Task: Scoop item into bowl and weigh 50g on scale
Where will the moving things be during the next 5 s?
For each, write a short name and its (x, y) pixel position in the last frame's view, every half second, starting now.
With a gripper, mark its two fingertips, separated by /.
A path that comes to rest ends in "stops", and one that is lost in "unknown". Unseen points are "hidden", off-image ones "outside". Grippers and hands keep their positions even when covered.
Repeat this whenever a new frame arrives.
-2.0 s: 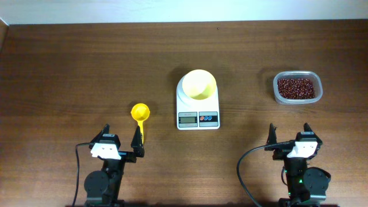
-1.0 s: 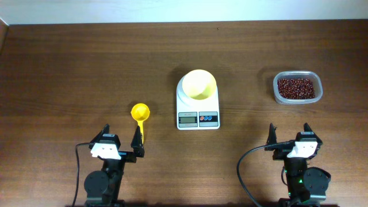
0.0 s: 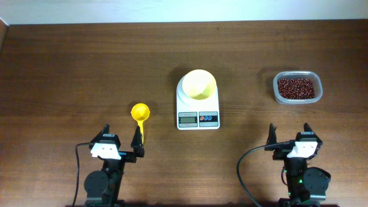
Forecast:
robot's left gripper: (109, 125)/(138, 126) (109, 125)/(138, 126) (109, 125)/(138, 126) (108, 124)/(137, 124) (100, 92)/(130, 91) (110, 104)/(136, 101) (116, 109)/(142, 109) (118, 114)/(143, 114) (119, 112)/(143, 112) (120, 115)/(144, 115) (128, 114)/(136, 114)

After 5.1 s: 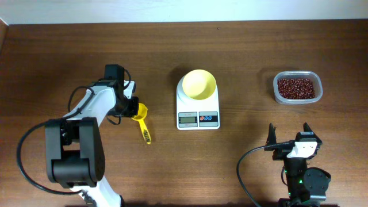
yellow measuring scoop: (141, 118) (141, 117) (142, 98) (145, 81) (153, 80) (152, 76) (159, 75) (178, 74) (196, 73) (206, 73) (212, 75)
robot's left gripper: (129, 113)/(134, 114) (132, 112)/(132, 112) (131, 85)/(131, 85) (130, 84)/(130, 84) (141, 88)/(141, 88) (142, 85)/(142, 85) (139, 84)/(139, 84) (142, 83)/(142, 83) (180, 80)/(180, 80) (194, 82)/(194, 82) (200, 85)/(200, 85)
robot's right gripper: (271, 125)/(304, 124) (271, 125)/(304, 124) (271, 125)/(303, 124) (271, 125)/(303, 124) (271, 125)/(303, 124) (273, 122)/(305, 122) (268, 116)/(301, 112) (238, 75)/(248, 88) (218, 73)/(227, 83) (218, 69)/(227, 77) (215, 73)/(220, 77)

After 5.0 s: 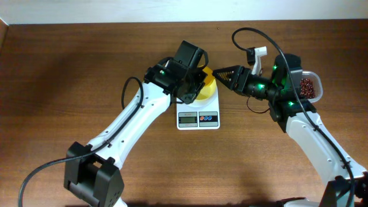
yellow measuring scoop: (212, 75) (214, 75) (215, 76) (215, 78) (222, 79) (252, 84) (280, 93) (286, 94) stops
robot's left gripper: (200, 85)/(200, 85) (201, 85)/(201, 85) (201, 87)/(203, 85) (194, 99)/(209, 74) (154, 80)/(179, 62) (145, 82)/(171, 64) (163, 94)/(174, 92) (201, 110)/(201, 110) (210, 118)/(210, 118) (202, 118)/(202, 118) (203, 118)/(203, 118)
robot's right gripper: (215, 73)/(220, 77) (218, 74)/(220, 75) (219, 75)/(219, 75) (220, 77)/(220, 77) (222, 75)/(222, 75) (245, 78)/(245, 78) (284, 90)/(284, 90) (287, 91)/(287, 91) (286, 89)/(286, 89) (285, 91)/(286, 91) (285, 92)/(285, 92)

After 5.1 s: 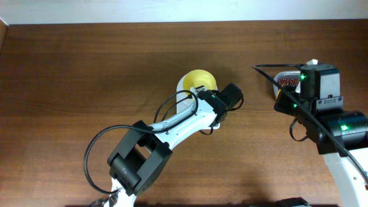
yellow measuring scoop: (286, 96) (287, 98) (287, 98) (287, 97) (286, 97) (287, 97) (299, 88) (315, 79) (312, 87) (314, 83) (312, 80)
robot's left gripper: (203, 118)/(203, 118) (203, 116)/(203, 116) (202, 118)/(202, 118) (202, 118)/(202, 118) (200, 118)/(200, 118) (190, 122)/(190, 122) (149, 101)/(178, 103) (153, 87)/(176, 106) stops
robot's right gripper: (285, 93)/(285, 93) (285, 96)/(286, 96) (285, 96)/(286, 96) (285, 96)/(286, 96) (285, 94)/(286, 94) (285, 94)/(286, 94) (289, 85)/(289, 85) (324, 79)/(324, 79) (312, 86)/(312, 86) (314, 76)/(314, 76) (311, 75)/(311, 75)

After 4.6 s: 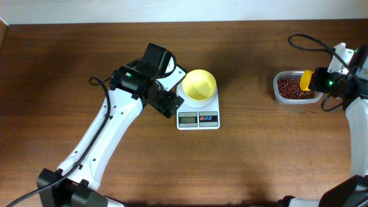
robot's left gripper: (153, 87)/(176, 106) (154, 88)/(177, 107) (183, 100)/(203, 118) (184, 110)/(209, 122) (179, 114)/(204, 121) (180, 112)/(205, 118) (177, 111)/(201, 117) (177, 111)/(202, 117) (178, 112)/(203, 118) (178, 112)/(202, 119) (188, 105)/(211, 123)

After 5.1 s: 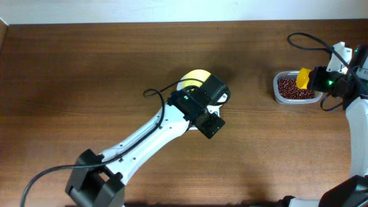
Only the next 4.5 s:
yellow measuring scoop: (311, 79) (311, 77) (312, 76) (311, 78) (311, 79) (311, 79) (312, 85) (311, 87) (304, 90) (300, 91)
robot's left gripper: (193, 106)/(214, 126) (181, 98)/(201, 119) (171, 107)/(190, 128) (158, 102)/(178, 124) (161, 101)/(180, 124) (163, 97)/(182, 120) stops
robot's right gripper: (311, 75)/(311, 75) (312, 74)/(312, 74) (312, 73)/(312, 73) (312, 73)/(312, 73) (311, 75)/(311, 75) (311, 75)/(311, 75) (312, 80)/(312, 80) (313, 85)/(313, 85) (299, 87)/(299, 87) (302, 89)/(302, 89)

